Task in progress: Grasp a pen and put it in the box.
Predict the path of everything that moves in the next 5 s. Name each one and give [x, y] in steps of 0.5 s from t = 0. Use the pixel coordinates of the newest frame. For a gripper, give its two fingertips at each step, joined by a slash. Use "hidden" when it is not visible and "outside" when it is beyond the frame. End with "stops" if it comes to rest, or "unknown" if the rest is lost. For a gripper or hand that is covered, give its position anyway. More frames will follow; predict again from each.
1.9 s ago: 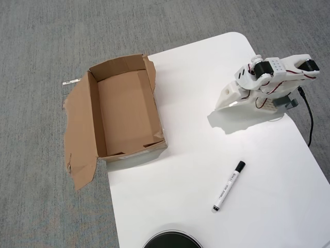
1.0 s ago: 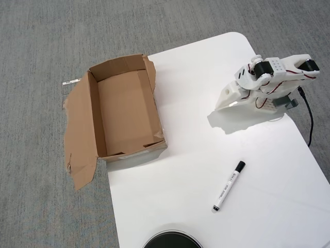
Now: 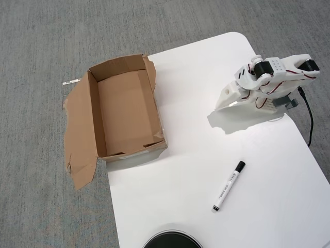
gripper: [217, 107]/[218, 107] [217, 107]/[218, 107] [217, 107]/[218, 107] [217, 107]/[218, 107] [217, 107]/[218, 107] [217, 107]/[218, 107] [214, 102]/[214, 102] [213, 87]/[213, 87] [209, 71]/[209, 71] [211, 85]/[211, 86] [241, 102]/[241, 102]

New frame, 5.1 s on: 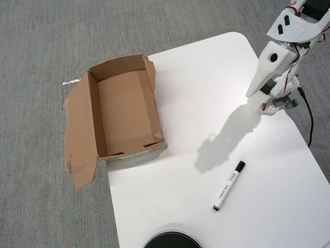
gripper: [244, 100]/[244, 100] [244, 100]/[244, 100] [242, 109]/[242, 109] [245, 109]/[244, 109] [235, 119]/[234, 119] [228, 129]/[227, 129] [230, 157]/[230, 156] [232, 160]/[231, 160] [231, 160]/[230, 160] [232, 169]/[225, 166] [241, 174]/[230, 168]

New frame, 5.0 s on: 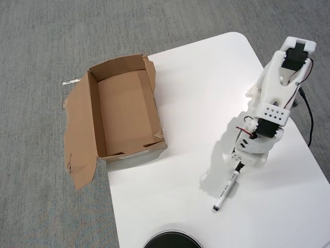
white marker pen with black cap: [229, 187] [229, 187] [229, 187] [229, 187] [229, 187] [223, 187] [216, 188] [199, 183] [149, 150] [131, 120] [119, 108]
gripper: [241, 174]/[230, 168] [250, 176]/[239, 170] [248, 173]/[237, 167] [248, 173]/[237, 167] [247, 172]/[237, 167] [247, 172]/[244, 170] [242, 173]/[240, 171] [222, 172]/[218, 170] [172, 142]/[170, 139] [155, 113]/[154, 110] [138, 99]/[137, 96]

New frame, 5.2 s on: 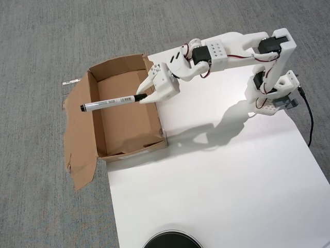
white marker pen with black cap: [114, 103] [130, 123] [124, 106] [120, 96] [123, 102] [125, 110] [127, 116] [125, 109] [126, 114] stops
gripper: [138, 102]/[137, 99] [139, 106]/[135, 92] [138, 103]/[134, 88] [140, 80]/[135, 62] [166, 73]/[161, 54] [195, 76]/[190, 59] [201, 82]/[196, 66] [197, 94]/[192, 79] [196, 103]/[191, 90] [197, 105]/[193, 93] [197, 105]/[193, 93]

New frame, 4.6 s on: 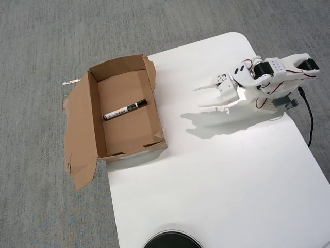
gripper: [197, 105]/[193, 93] [197, 105]/[193, 93] [199, 107]/[195, 94] [209, 110]/[201, 99] [210, 109]/[200, 102] [210, 109]/[200, 102] [208, 109]/[199, 103] [208, 109]/[198, 103] [208, 109]/[198, 103] [208, 108]/[198, 103] [210, 110]/[210, 99]

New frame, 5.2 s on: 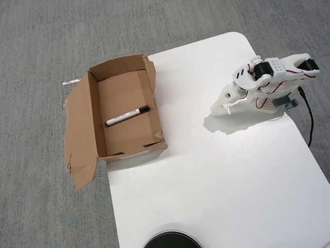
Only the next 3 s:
gripper: [209, 109]/[216, 105] [209, 108]/[217, 107] [209, 108]/[218, 107] [217, 109]/[217, 108] stops

